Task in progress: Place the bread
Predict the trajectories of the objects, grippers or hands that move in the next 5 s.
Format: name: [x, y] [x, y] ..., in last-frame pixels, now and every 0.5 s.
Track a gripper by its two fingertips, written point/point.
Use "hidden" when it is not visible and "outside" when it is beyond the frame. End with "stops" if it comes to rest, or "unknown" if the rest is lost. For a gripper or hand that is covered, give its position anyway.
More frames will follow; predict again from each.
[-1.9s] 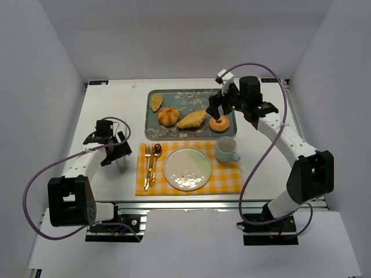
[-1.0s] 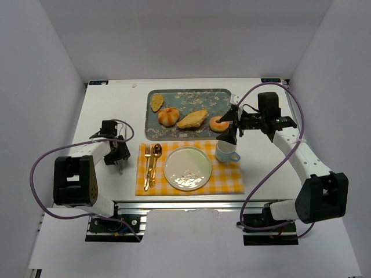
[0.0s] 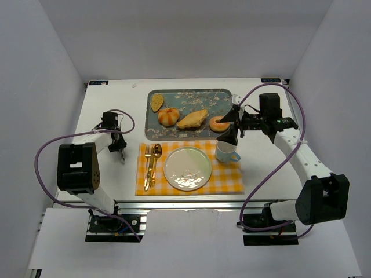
metal tongs: [121, 139] [130, 119] [140, 108] [148, 106] [147, 100] [145, 104] [145, 107] [141, 109] [160, 135] [165, 165] [162, 166]
seeded bread slice: [156, 103] [156, 103] [156, 103] [159, 103] [159, 103] [159, 103] [160, 103] [157, 100] [182, 123] [189, 155] [184, 163]
robot's left gripper: [118, 150]/[122, 148] [130, 136]/[132, 135] [141, 113]/[144, 111] [143, 113]/[147, 111] [142, 107]/[146, 106] [140, 111]/[145, 109] [140, 114]/[145, 113] [141, 120]/[143, 119] [153, 129]/[155, 129] [160, 175]/[162, 175] [156, 178]/[160, 178]

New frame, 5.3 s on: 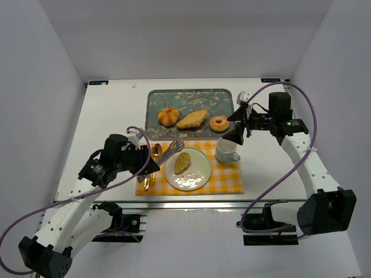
metal tongs: [162, 160] [168, 141] [173, 133] [176, 131] [177, 129] [178, 137] [175, 164] [172, 167] [170, 159] [184, 139] [197, 129]
croissant: [193, 119] [193, 119] [194, 118] [194, 117] [194, 115] [196, 127] [197, 157] [196, 160] stops
robot's left gripper: [154, 168]/[159, 168] [166, 143]/[171, 145] [169, 137]/[176, 141] [169, 135]/[173, 139] [171, 136]/[173, 138] [172, 144]/[175, 145] [170, 175]/[173, 176] [165, 176]/[169, 177] [161, 168]/[167, 169] [182, 142]/[187, 142] [191, 135]/[197, 133]

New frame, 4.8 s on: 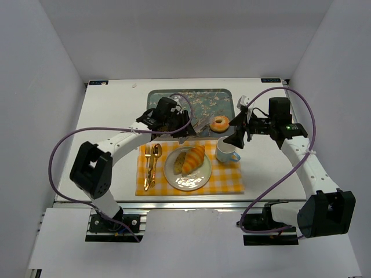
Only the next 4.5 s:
metal tongs: [196, 129] [198, 129] [194, 128] [171, 147] [160, 171] [163, 172] [159, 170] [147, 162] [123, 138] [118, 141]
bagel: [219, 123] [220, 122] [217, 117] [198, 129] [189, 153] [189, 157] [186, 157] stops
robot's left gripper: [189, 135]/[195, 134] [192, 137]/[198, 136] [191, 133]/[193, 133] [164, 159]/[166, 159] [155, 181]/[156, 180] [156, 181]/[162, 180] [151, 181]/[158, 180] [142, 171]/[148, 169] [128, 146]/[130, 145] [115, 148]/[120, 148]

